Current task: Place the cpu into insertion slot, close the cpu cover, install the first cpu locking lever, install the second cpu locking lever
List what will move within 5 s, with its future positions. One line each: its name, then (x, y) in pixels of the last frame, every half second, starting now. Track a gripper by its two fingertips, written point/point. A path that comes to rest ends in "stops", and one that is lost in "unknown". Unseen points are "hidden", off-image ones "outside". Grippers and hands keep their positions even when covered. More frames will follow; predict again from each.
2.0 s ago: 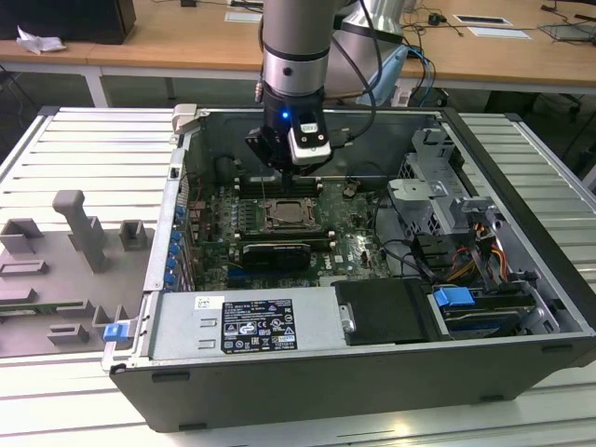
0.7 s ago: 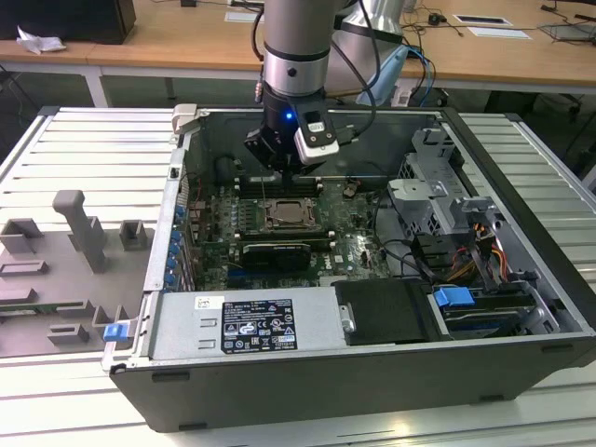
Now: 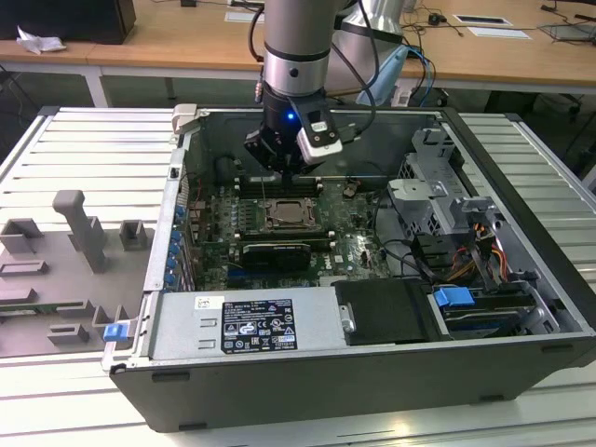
gripper: (287, 192)/(287, 192) (287, 192)/(286, 192) (287, 192)/(286, 192) (286, 192)/(286, 192) (286, 192)/(285, 192) (286, 191)/(285, 191) (278, 191)/(278, 192) (274, 192)/(274, 192) stops

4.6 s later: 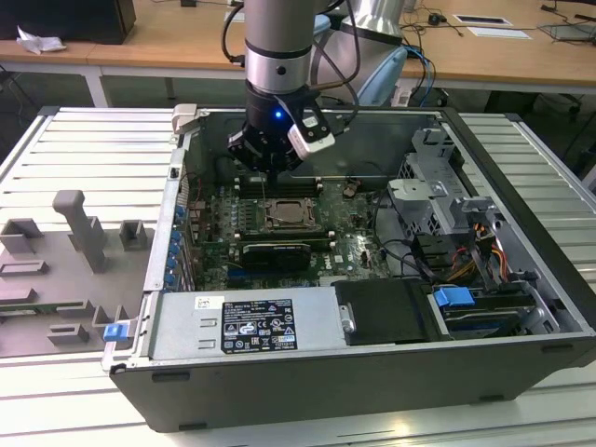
gripper: (272, 192)/(272, 192) (271, 192)/(271, 192) (270, 192)/(269, 192) (269, 192)/(268, 192) (268, 192)/(267, 192) (266, 192)/(266, 192) (265, 191)/(265, 191) (264, 190)/(264, 190) (261, 190)/(261, 190) (257, 188)/(257, 188) (255, 182)/(255, 182)

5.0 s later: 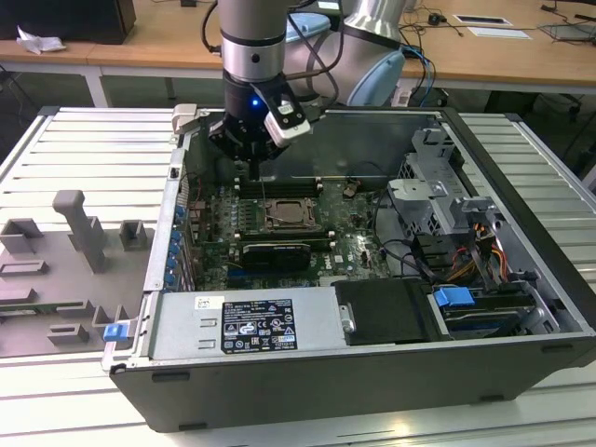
thin metal CPU locking lever: (264, 190) (264, 190) (264, 190) (265, 190) (265, 190) (269, 189) (282, 191) stops
gripper: (255, 182)/(255, 182) (255, 178)/(255, 178) (257, 178)/(256, 178) (258, 178)/(258, 178) (260, 178)/(259, 178) (264, 178)/(264, 178) (267, 178)/(267, 178) (269, 178)/(268, 178) stops

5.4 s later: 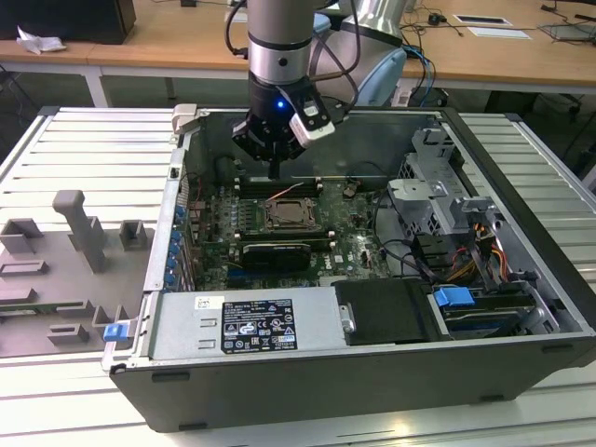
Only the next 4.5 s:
gripper: (275, 180)/(274, 180) (277, 183)/(276, 183) (278, 185)/(277, 185) (279, 187)/(278, 187) (279, 188)/(279, 188) (281, 188)/(281, 188) stops

